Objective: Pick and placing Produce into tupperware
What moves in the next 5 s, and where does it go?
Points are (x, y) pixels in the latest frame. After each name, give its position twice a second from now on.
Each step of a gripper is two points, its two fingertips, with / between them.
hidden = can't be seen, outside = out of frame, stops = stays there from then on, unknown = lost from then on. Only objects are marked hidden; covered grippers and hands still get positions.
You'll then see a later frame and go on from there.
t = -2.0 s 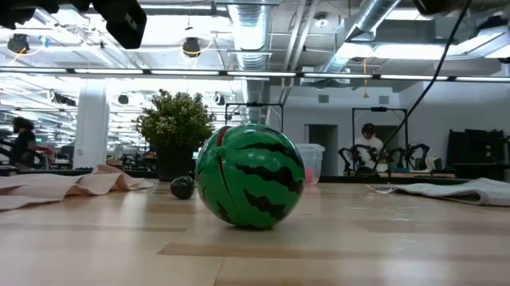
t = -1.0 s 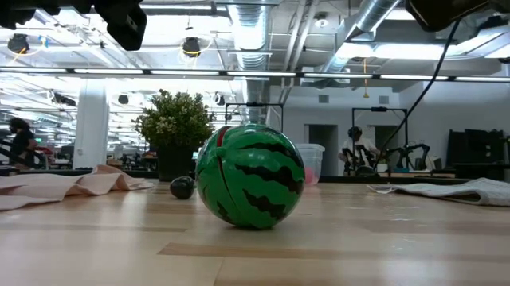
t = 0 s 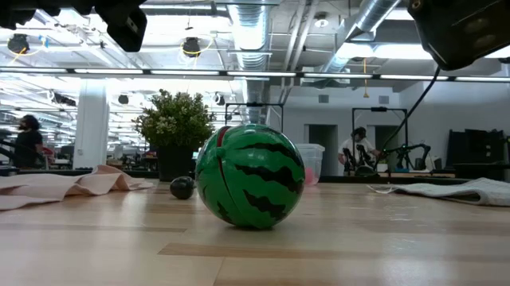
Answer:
pink toy peach: hidden hidden (407, 191) (371, 167) (310, 125) hidden hidden hidden hidden hidden hidden
robot's left gripper: outside outside outside outside outside outside outside outside (166, 2)/outside outside outside
robot's right gripper: outside outside (495, 210)/(499, 207) (333, 157)/(340, 155) (287, 106)/(294, 105) (288, 121)/(293, 119) (285, 134)/(289, 133) (281, 136)/(294, 133) (275, 111)/(289, 110) outside/(280, 15) outside/(293, 11)

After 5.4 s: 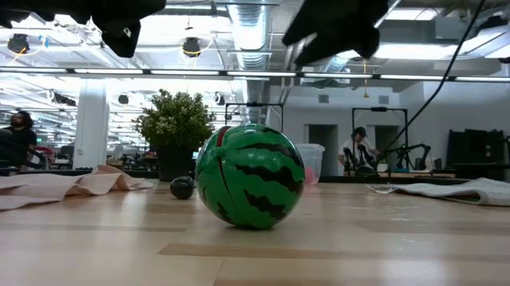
robot's left gripper: (165, 2)/outside (167, 11)/outside (171, 13)/(166, 1) stops
robot's right gripper: (285, 45)/(297, 65) (272, 91)/(287, 106) (234, 95)/(251, 119) (234, 118)/(255, 141) (233, 119)/(255, 145) (234, 119)/(258, 147) (222, 136)/(247, 162) (226, 139)/(249, 162) (228, 143)/(246, 159) (221, 171)/(241, 186) (239, 182)/(247, 186)

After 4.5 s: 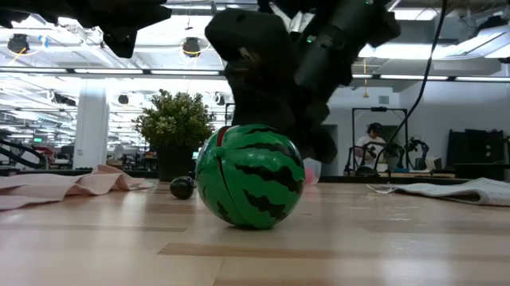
small red toy fruit: hidden hidden hidden hidden (278, 98) (286, 120) (295, 141) hidden hidden hidden hidden
robot's left gripper: (171, 12)/(167, 1) (171, 13)/(167, 2) (171, 13)/(167, 2) (171, 13)/(167, 2) (169, 10)/outside (169, 9)/outside (168, 14)/(163, 2) (169, 15)/(164, 3) (169, 16)/(164, 5) (170, 12)/(165, 0) outside
robot's right gripper: (221, 171)/(241, 186) (239, 182)/(247, 186) (238, 168)/(238, 168) (264, 151)/(264, 151) (278, 107)/(279, 107) (289, 112)/(290, 112) (286, 137)/(291, 138) (270, 105)/(282, 109) (234, 58)/(247, 72) (224, 97)/(238, 108) (218, 142)/(231, 148)

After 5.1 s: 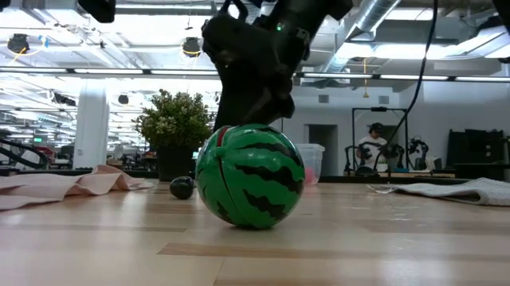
robot's right gripper: (217, 141)/(230, 148) (210, 138)/(224, 146) (199, 153)/(215, 160) (207, 187)/(221, 188) (212, 189)/(225, 190) (232, 172)/(249, 175) (249, 185)/(265, 186) (255, 186)/(265, 188) (249, 183)/(254, 184) (251, 184)/(254, 184) (236, 178)/(252, 183)

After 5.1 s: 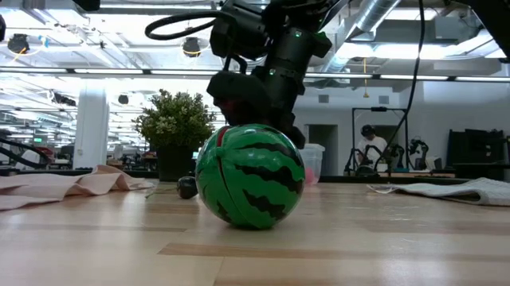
robot's right gripper: (233, 176)/(251, 184) (220, 171)/(242, 181) (218, 171)/(241, 181) (220, 172)/(244, 181) (221, 173)/(245, 181) (224, 174)/(244, 181) (231, 177)/(237, 179) (234, 177)/(235, 177) (223, 175)/(242, 180) (215, 190)/(238, 192) (218, 190)/(231, 191)

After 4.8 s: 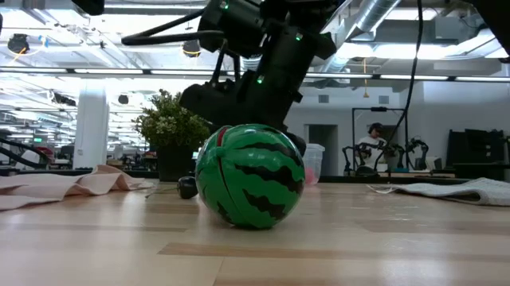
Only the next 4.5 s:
robot's left gripper: outside outside outside outside outside outside outside (144, 49)/(141, 41) (152, 122)/(151, 118) (160, 166)/(159, 164)
robot's right gripper: (214, 189)/(235, 192) (218, 187)/(228, 188) (230, 151)/(238, 153) (268, 113)/(275, 114) (279, 137)/(290, 139) (273, 136)/(293, 141) (263, 70)/(283, 82) outside outside outside

